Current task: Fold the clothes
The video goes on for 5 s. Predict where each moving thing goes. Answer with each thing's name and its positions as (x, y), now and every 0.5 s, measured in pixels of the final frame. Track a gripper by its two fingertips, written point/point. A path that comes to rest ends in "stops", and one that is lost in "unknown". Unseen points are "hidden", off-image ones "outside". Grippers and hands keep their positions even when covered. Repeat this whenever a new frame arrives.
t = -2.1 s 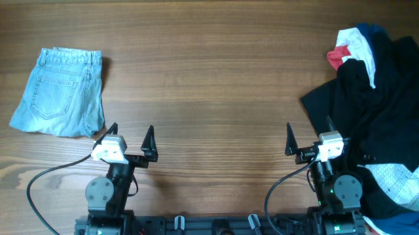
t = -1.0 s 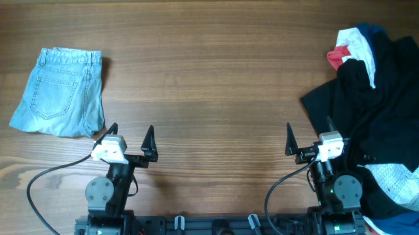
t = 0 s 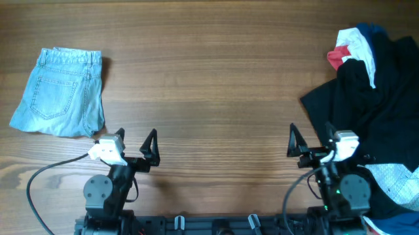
black shorts: (378, 124) (378, 124) (378, 124) (378, 124) (378, 124) (376, 116) (326, 103) (285, 93) (285, 93) (285, 93) (257, 95)
robot's left gripper: (123, 129)/(154, 130) (120, 129)/(152, 125) (126, 132)/(156, 127) (126, 132)/(157, 126) (126, 132)/(156, 126) (126, 132)/(156, 126) (126, 130)/(156, 124) (125, 128)/(156, 122) (163, 125)/(189, 125) (213, 142)/(234, 144) (198, 143)/(198, 143)
robot's right gripper: (294, 125)/(326, 122) (297, 126)/(332, 131) (307, 114)/(339, 129) (301, 112)/(329, 124) (325, 116)/(326, 117) (330, 78)/(331, 78) (262, 52)/(262, 52) (243, 64)/(272, 71) (329, 101)/(359, 122) (329, 105)/(360, 125) (329, 106)/(360, 125)

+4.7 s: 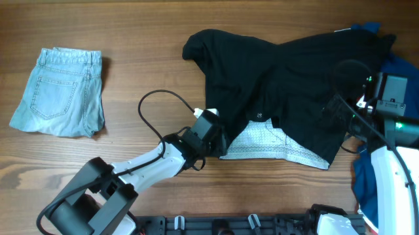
black shorts: (285, 93) (238, 97) (219, 99) (216, 100) (206, 105) (203, 108) (203, 108) (205, 109) (216, 113) (221, 115) (221, 115)
robot's left gripper: (217, 143)/(229, 143) (140, 97)/(150, 92) (160, 121)/(186, 109) (192, 111)/(194, 110) (162, 137)/(162, 137) (157, 166)/(173, 157) (182, 185)/(202, 176) (192, 194)/(214, 185) (194, 203)/(219, 193) (203, 212)/(224, 203) (205, 206)/(226, 190)
robot's right gripper: (329, 105)/(360, 125) (328, 106)/(359, 125) (323, 107)/(354, 125) (322, 108)/(354, 126) (322, 109)/(354, 125) (320, 110)/(352, 127) (301, 117)/(328, 132) (301, 113)/(313, 120) (332, 126)/(332, 126) (342, 125)/(342, 125) (340, 125)/(341, 125)

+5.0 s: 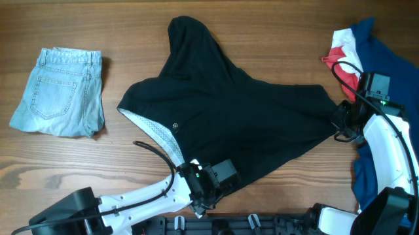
black shorts: (221, 115) (216, 112) (211, 109) (223, 95) (223, 82) (226, 66) (254, 46) (246, 69) (227, 103) (231, 119) (234, 119)
robot's left gripper: (205, 206)/(226, 190) (209, 198)/(217, 189) (179, 174)/(179, 174) (135, 109)/(135, 109) (116, 82)/(116, 82) outside outside (156, 104)/(156, 104) (160, 169)/(160, 168) (134, 165)/(147, 160) (158, 111)/(164, 108)
robot's right gripper: (340, 125)/(341, 125) (340, 125)/(340, 125) (330, 125)/(330, 125) (361, 89)/(362, 90) (389, 63)/(389, 63) (361, 9)/(362, 9) outside (329, 95)/(330, 95) (321, 146)/(321, 146) (336, 144)/(342, 148) (303, 97)/(319, 104)

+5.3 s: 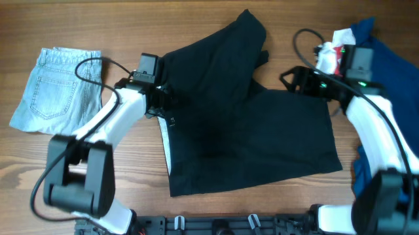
black shorts: (236, 119) (236, 119) (236, 119) (236, 119) (252, 113) (251, 120) (250, 121) (249, 121) (246, 115) (239, 109) (232, 107)
robot's left gripper: (168, 104)/(172, 102) (170, 109)/(176, 106) (170, 109)/(176, 106) (169, 109)/(176, 106) (172, 110)/(178, 107) (164, 104)/(171, 101) (150, 110)/(155, 107) (170, 115)/(174, 113) (202, 139)/(204, 139) (172, 108)/(177, 106) (153, 139)/(163, 135)
robot's right gripper: (282, 77)/(301, 81) (263, 70)/(280, 71) (253, 63)/(271, 60) (262, 61)/(262, 61) (312, 79)/(313, 79) (319, 101)/(324, 102) (315, 96)/(332, 106) (313, 110)/(335, 122) (312, 110)/(334, 123) (310, 111)/(333, 123) (296, 127)/(318, 138)

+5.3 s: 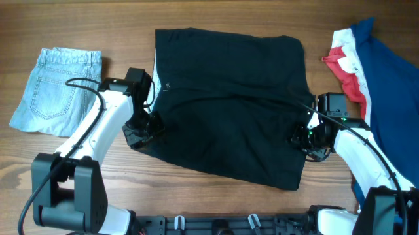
black shorts: (227, 106) (229, 102) (232, 99) (234, 99) (234, 100) (233, 101) (231, 101) (230, 104) (231, 102) (234, 97) (236, 96)
robot's left gripper: (151, 148)/(164, 142) (151, 147)/(164, 141) (147, 149)/(167, 141) (151, 163)/(169, 149) (161, 151)/(162, 151) (160, 157)/(160, 157) (159, 162)/(159, 162) (153, 161)/(153, 161) (139, 153)/(140, 153) (131, 116)/(131, 116) (156, 105)/(170, 98)
robot's right gripper: (285, 138)/(300, 148) (284, 117)/(294, 124) (305, 114)/(321, 125) (313, 120)/(333, 131) (302, 140)/(323, 153) (284, 171)/(302, 188) (294, 167)/(294, 167) (310, 138)/(310, 138) (332, 112)/(332, 112) (315, 65)/(315, 66) (313, 71)/(313, 71)

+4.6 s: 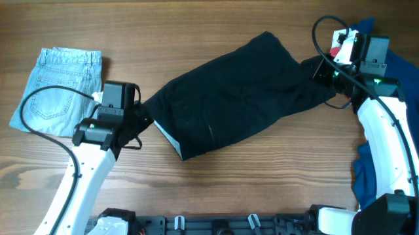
black shorts: (234, 97) (237, 96) (237, 96) (237, 97) (237, 96) (230, 94) (228, 95) (227, 97) (226, 97) (229, 108) (230, 118)
robot's left gripper: (140, 119)/(141, 118) (164, 102)/(178, 97) (173, 102)/(184, 99) (177, 112)/(178, 112) (161, 122)/(161, 122) (150, 124)/(150, 124) (146, 125)/(148, 124) (151, 117)/(153, 116) (196, 144)/(198, 144) (189, 154)/(193, 152) (157, 144)/(162, 141)
robot's right gripper: (314, 66)/(314, 66) (313, 71)/(313, 71) (313, 72)/(313, 72) (313, 72)/(313, 72) (317, 50)/(318, 50) (292, 35)/(292, 35) (272, 31)/(296, 32) (294, 51)/(320, 57) (288, 72)/(308, 78) (300, 114)/(301, 114) (308, 135)/(309, 135)

